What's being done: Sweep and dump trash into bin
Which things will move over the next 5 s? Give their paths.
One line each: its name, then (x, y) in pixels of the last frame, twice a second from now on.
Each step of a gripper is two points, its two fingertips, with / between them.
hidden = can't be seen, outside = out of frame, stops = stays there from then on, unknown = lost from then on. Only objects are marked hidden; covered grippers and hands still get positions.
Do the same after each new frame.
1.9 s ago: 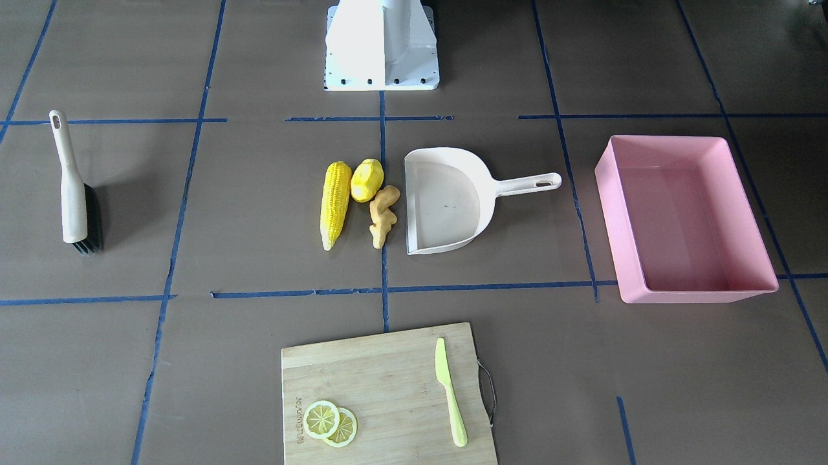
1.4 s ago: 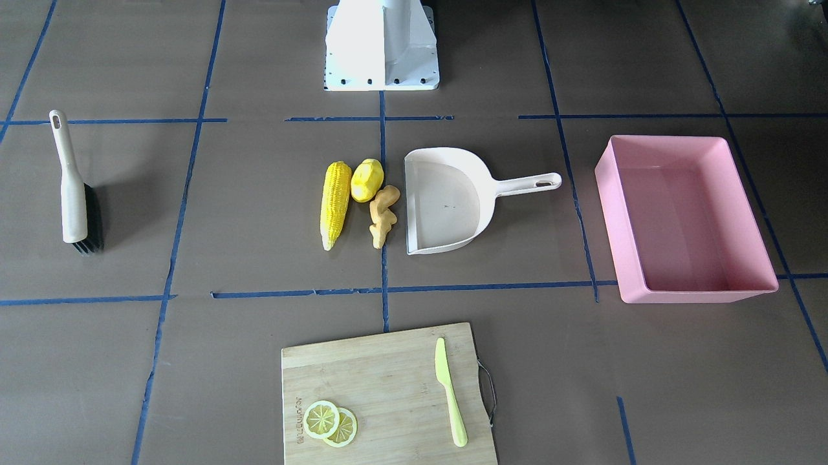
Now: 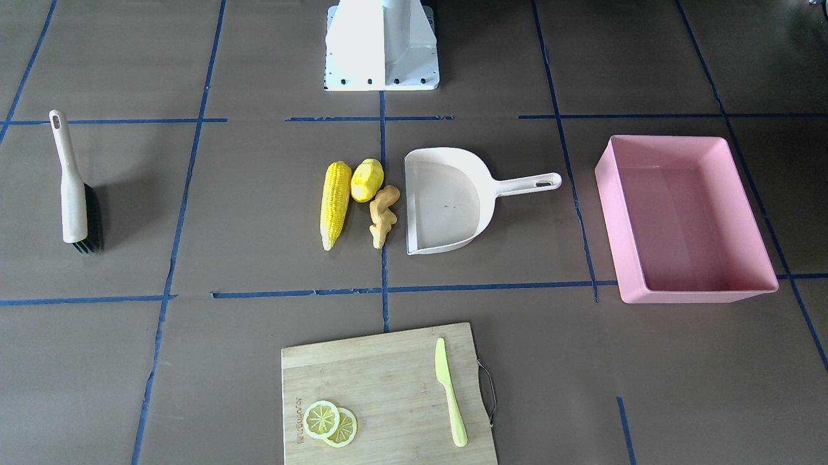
white brush with black bristles: (75, 194) (75, 194) (75, 194) (75, 194) (75, 194) (75, 194) (75, 194) (70, 194) (68, 194) (84, 196) (100, 198)
robot's left gripper: outside (818, 184)/(759, 156) (733, 188)/(680, 151) (693, 186)/(647, 148) (679, 185)/(635, 146) (673, 184)/(630, 145) (673, 184)/(630, 145) (671, 184)/(629, 145) (655, 182)/(615, 142) (598, 175)/(568, 133) (547, 163)/(532, 121)
robot's right gripper: outside outside outside (22, 146)/outside (72, 148)/(25, 150) (87, 154)/(40, 155) (92, 156)/(53, 158) (83, 160)/(70, 161) (88, 157)/(75, 158) (97, 153)/(84, 155) (122, 160)/(109, 161)

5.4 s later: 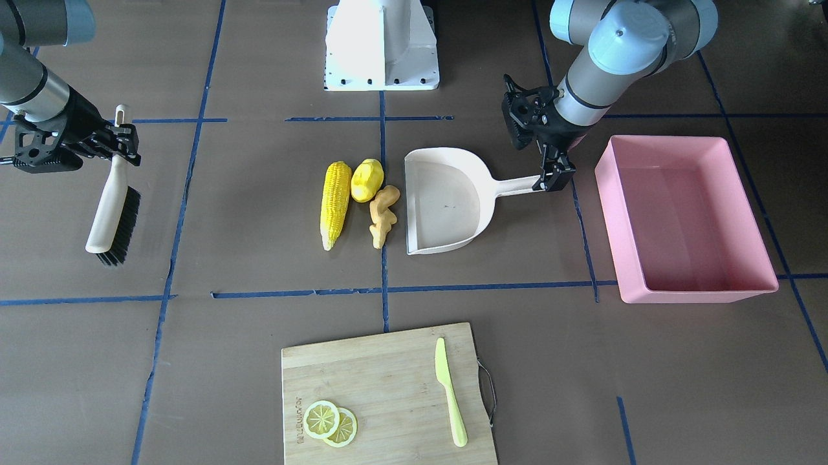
white brush with black bristles: (114, 200) (126, 198) (138, 196) (144, 194) (145, 193) (146, 191) (154, 188) (196, 180) (235, 171) (259, 164) (260, 161)
robot's left gripper: (538, 187)/(526, 146) (537, 201)/(526, 161) (528, 200)/(519, 161) (525, 203)/(517, 165) (527, 206)/(519, 169) (531, 204)/(528, 189) (533, 203)/(529, 190) (531, 198)/(528, 185) (528, 195)/(525, 182) stops
robot's right gripper: (141, 161)/(128, 162) (165, 160)/(153, 161) (170, 158)/(158, 159) (172, 156)/(160, 156) (173, 155)/(160, 156) (173, 153)/(161, 154) (177, 152)/(164, 152) (214, 147)/(202, 148) (256, 133)/(244, 134) (275, 128)/(262, 128) (276, 127)/(263, 127)

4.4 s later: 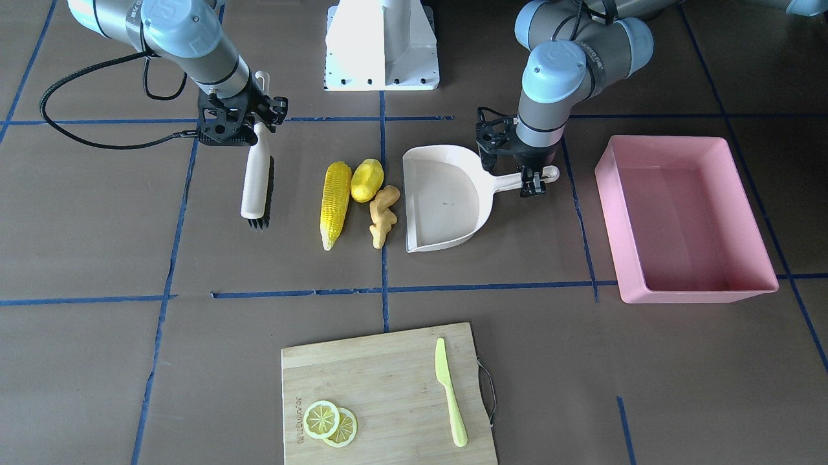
white brush with black bristles: (259, 164) (260, 162) (283, 167) (308, 174) (339, 173) (373, 169) (401, 165) (402, 162) (403, 159) (399, 156) (374, 154)
white dustpan: (455, 195) (453, 196) (452, 196) (451, 196) (448, 195) (446, 193) (443, 191) (442, 191) (440, 191) (437, 190) (432, 187)
yellow corn cob: (335, 204) (335, 204) (337, 204) (338, 204) (360, 201) (392, 197) (418, 194) (413, 196) (407, 198) (406, 196) (404, 191)
yellow potato: (367, 180) (367, 180) (367, 180) (367, 180) (388, 178) (419, 175) (445, 173) (445, 174) (445, 174) (443, 173) (438, 170)
tan ginger root: (383, 216) (383, 216) (383, 216) (383, 216) (400, 216) (424, 216) (444, 216) (441, 216) (437, 217) (434, 216) (430, 214)
robot's left gripper: (527, 194)/(524, 181) (525, 195)/(522, 182) (524, 195)/(521, 182) (524, 194)/(521, 182) (522, 193)/(519, 180) (517, 188)/(514, 176) (514, 187)/(512, 174) (511, 188)/(508, 175) (508, 192)/(506, 179) (505, 193)/(502, 180) (501, 189)/(499, 176)
robot's right gripper: (275, 128)/(262, 128) (276, 127)/(263, 127) (283, 121)/(270, 121) (317, 136)/(305, 136) (344, 138)/(333, 139) (378, 131)/(366, 132) (402, 131)/(390, 132) (409, 127)/(397, 129) (404, 126)/(392, 128) (402, 125)/(389, 127) (388, 115)/(375, 117)

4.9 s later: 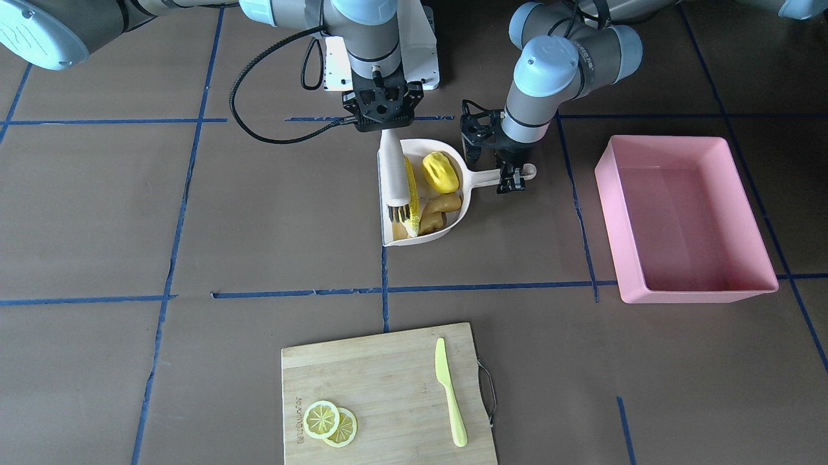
white brush with black bristles: (395, 154) (321, 154) (248, 155) (188, 163) (127, 171) (67, 178) (54, 180) stops
white dustpan: (435, 189) (427, 181) (424, 174) (504, 164) (584, 154) (664, 145) (740, 157) (778, 167) (788, 174) (784, 170) (780, 166)
yellow corn cob: (406, 192) (398, 186) (395, 180) (478, 171) (560, 162) (643, 152) (724, 163) (766, 173) (766, 185) (711, 197) (655, 210)
yellow potato: (440, 172) (434, 164) (433, 156) (510, 145) (588, 135) (665, 124) (740, 134) (780, 143) (791, 149) (770, 146) (750, 143)
tan ginger root: (431, 216) (427, 210) (429, 204) (515, 194) (600, 184) (686, 174) (765, 183) (806, 189) (813, 193) (782, 187) (750, 181)
robot's left gripper: (503, 191)/(501, 179) (498, 183)/(495, 170) (494, 180)/(491, 166) (527, 168)/(522, 153) (617, 143)/(609, 128) (736, 135)/(724, 121) (825, 134)/(810, 122) outside outside outside outside
robot's right gripper: (396, 122)/(383, 124) (353, 101)/(338, 103) (272, 114)/(256, 114) (198, 126)/(181, 126) (144, 132)/(127, 132) (91, 140)/(73, 141) (77, 142)/(58, 143) (65, 137)/(47, 138) (69, 137)/(54, 139) stops

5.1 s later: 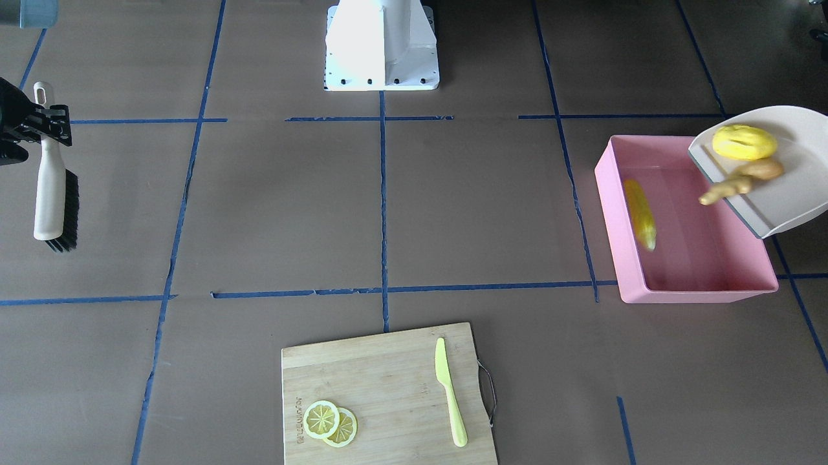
white brush with black bristles: (53, 181) (62, 183) (72, 185) (80, 185) (87, 184) (94, 183) stops
white dustpan: (779, 165) (779, 165) (780, 165) (782, 166) (787, 167) (792, 168) (793, 154) (774, 142) (711, 135) (617, 130) (554, 145)
yellow potato: (744, 142) (699, 155) (654, 168) (631, 174) stops
tan ginger root: (741, 180) (719, 198) (696, 216) (684, 225) stops
robot's left gripper: outside outside outside outside outside outside outside outside (822, 100)/(808, 87) (727, 109)/(717, 96) (604, 131)/(600, 116)
robot's right gripper: (72, 141)/(57, 143) (78, 164)/(64, 165) (93, 158)/(80, 158) (104, 146)/(92, 146) (109, 146)/(88, 147) (118, 144)/(74, 146) (98, 148)/(53, 151) (39, 160)/outside outside outside outside

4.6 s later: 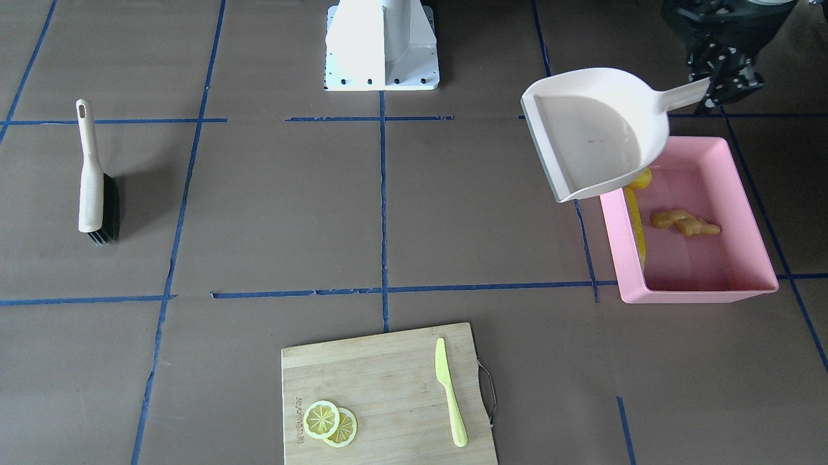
white dustpan: (602, 129) (545, 148) (488, 166) (459, 180) (457, 188) (455, 196) stops
robot's left gripper: (705, 112)/(696, 98) (585, 134)/(582, 119) (535, 166)/(533, 152) (530, 183)/(528, 170) (531, 193)/(529, 180) (526, 197)/(524, 184) (522, 204)/(520, 186) (535, 221)/(527, 185) (546, 224)/(535, 187) (634, 222)/(601, 186) (744, 173)/(683, 152)

